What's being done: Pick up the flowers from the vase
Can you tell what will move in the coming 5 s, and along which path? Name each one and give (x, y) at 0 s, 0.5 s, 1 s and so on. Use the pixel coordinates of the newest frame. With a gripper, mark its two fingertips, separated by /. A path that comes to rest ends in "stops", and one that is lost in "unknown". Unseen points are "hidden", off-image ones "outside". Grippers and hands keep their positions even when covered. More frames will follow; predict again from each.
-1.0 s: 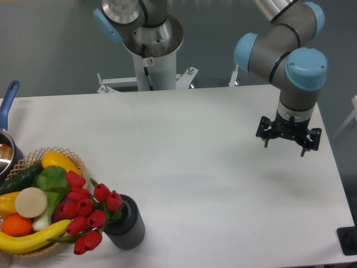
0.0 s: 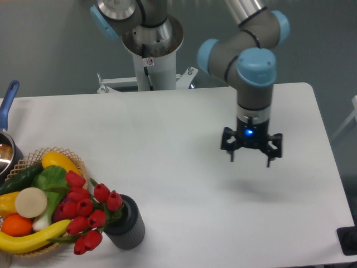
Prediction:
red tulip bouquet: (91, 212) (91, 212) (91, 212) (91, 212) (91, 212) (91, 212) (91, 215) (92, 219) (95, 217) (99, 213) (107, 202)
gripper: (265, 164)/(232, 159) (224, 181)/(192, 169) (182, 195)/(151, 177) (164, 198)/(134, 175) (142, 213)/(115, 187) (129, 220)/(104, 192) (113, 225)/(97, 206) (106, 217)/(106, 217) (107, 212)/(107, 212) (108, 213)/(108, 213) (110, 202)/(110, 202)

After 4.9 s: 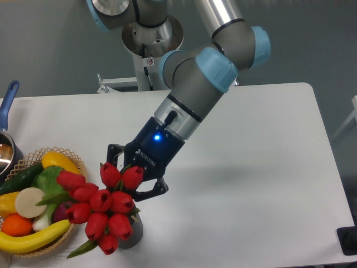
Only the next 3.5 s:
red tulip bouquet: (104, 205) (118, 188) (153, 178) (219, 169) (284, 169) (307, 174) (306, 181) (300, 184)
gripper: (109, 206)/(109, 206) (118, 193)/(118, 193) (135, 184)/(135, 184) (208, 179)/(208, 179) (284, 174)/(284, 174) (304, 170)/(304, 170) (305, 167)/(305, 167) (296, 167)/(296, 167)

